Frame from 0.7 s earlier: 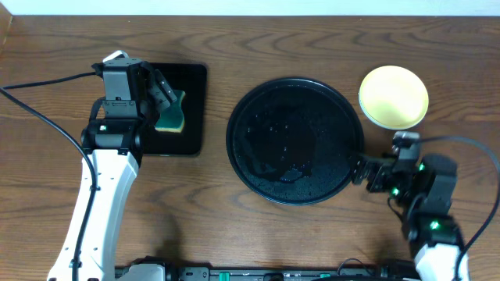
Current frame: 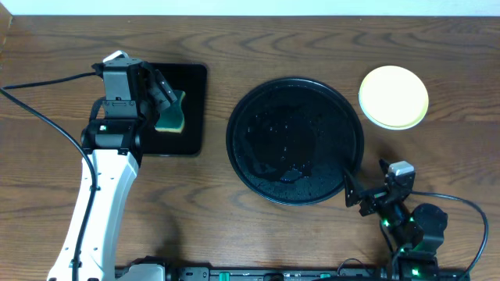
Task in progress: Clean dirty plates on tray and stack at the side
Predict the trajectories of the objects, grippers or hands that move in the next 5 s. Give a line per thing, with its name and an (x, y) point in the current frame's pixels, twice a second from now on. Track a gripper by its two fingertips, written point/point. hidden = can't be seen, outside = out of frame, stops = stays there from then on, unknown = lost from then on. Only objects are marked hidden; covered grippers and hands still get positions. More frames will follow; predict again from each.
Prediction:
robot's left gripper: (125, 99)/(157, 81) (125, 99)/(158, 81) (125, 99)/(158, 81) (125, 99)/(158, 81) (125, 99)/(158, 81) (111, 100)/(144, 83) (109, 153)/(143, 135) (118, 167)/(147, 150) (125, 169)/(157, 157) (126, 166)/(160, 157) (127, 164)/(163, 158)
robot's right gripper: (345, 171)/(380, 162) (357, 166)/(398, 156) (375, 160)/(419, 159) stops

